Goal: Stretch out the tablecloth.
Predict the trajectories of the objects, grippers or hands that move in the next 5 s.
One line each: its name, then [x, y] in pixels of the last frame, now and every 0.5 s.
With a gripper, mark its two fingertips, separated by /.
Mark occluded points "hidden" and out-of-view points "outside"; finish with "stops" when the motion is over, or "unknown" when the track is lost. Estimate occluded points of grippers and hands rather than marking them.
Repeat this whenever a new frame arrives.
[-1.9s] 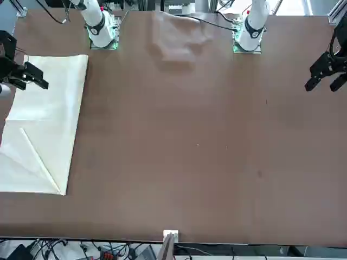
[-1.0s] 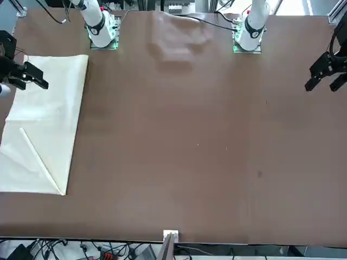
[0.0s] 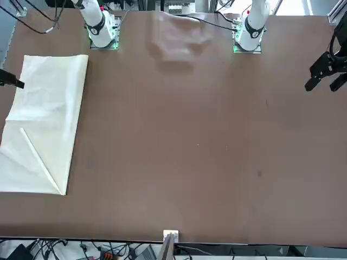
left gripper: [23, 88]/[24, 84] [16, 102]/[20, 100] [10, 125]/[23, 119] [7, 140]/[25, 131] [12, 144]/[28, 133] [15, 145]/[30, 135] [17, 146]/[30, 137] [18, 147]/[28, 140] [20, 147]/[27, 142] [21, 147]/[26, 144] [24, 148]/[28, 145]

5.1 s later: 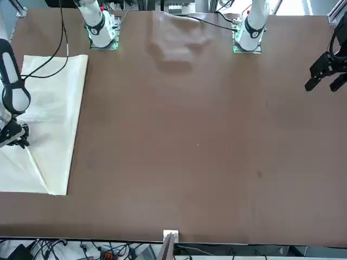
white tablecloth: [41, 126] [42, 127] [42, 127] [44, 129] [47, 130] [50, 130] [55, 131] [60, 130] [64, 129] [67, 129] [69, 129]
left gripper: [24, 148]/[28, 145] [41, 148]/[44, 145] [63, 148]/[65, 145] [81, 149]/[82, 147] [92, 154]/[93, 152] [99, 163]/[100, 161] [106, 171]/[107, 169] [115, 176]/[116, 174] [116, 183]/[118, 181] [118, 189]/[119, 186] [120, 191]/[122, 188]

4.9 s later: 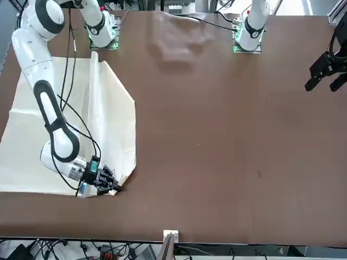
white tablecloth: [68, 129] [69, 129] [72, 129] [74, 129] stops
left gripper: [120, 191]/[121, 188] [120, 192]/[122, 190] [124, 193]/[125, 191] [127, 195]/[129, 192] [129, 196]/[131, 192] [130, 197]/[132, 189] [130, 198]/[132, 188] [126, 199]/[125, 184] [128, 170]/[130, 167] [131, 137]/[128, 130] [133, 115]/[135, 107]

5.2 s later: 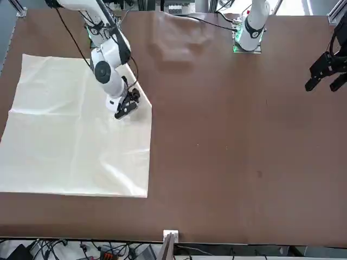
white tablecloth: [76, 131] [76, 131] [76, 131] [76, 131] [76, 131] [75, 131] [72, 133] [69, 135] [66, 137] [64, 139] [62, 139]
left gripper: [134, 103]/[138, 95] [133, 100]/[139, 94] [131, 96]/[139, 93] [130, 94]/[140, 92] [132, 95]/[139, 92] [133, 95]/[136, 94] [131, 100]/[133, 99] [120, 111]/[122, 110] [105, 121]/[108, 120] [95, 131]/[97, 129] [87, 140]/[90, 138]

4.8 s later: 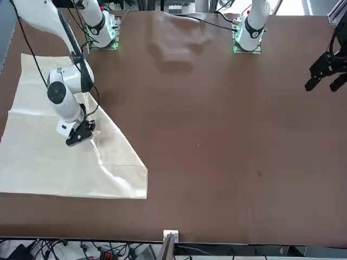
left gripper: [90, 136]/[93, 134] [84, 144]/[87, 142] [83, 147]/[90, 142] [92, 142]/[97, 139] [99, 139]/[101, 135] [100, 135]/[103, 132] [100, 135]/[102, 132] [99, 134]/[101, 131] [98, 133]/[100, 130] [97, 133]/[99, 130] [96, 132]/[97, 129]

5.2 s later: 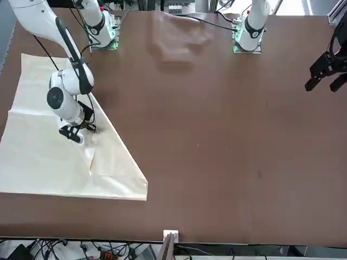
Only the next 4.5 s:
white tablecloth: [61, 140] [61, 140] [61, 140] [62, 140] [66, 139] [70, 139] [73, 137] [75, 136] [76, 134] [78, 130]
left gripper: [95, 132]/[97, 129] [93, 129]/[95, 126] [93, 126]/[95, 122] [103, 120]/[105, 117] [120, 110]/[122, 107] [137, 101]/[138, 98] [141, 90]/[143, 87] [142, 86]/[143, 83] [144, 77]/[146, 75] [144, 72]/[146, 69]

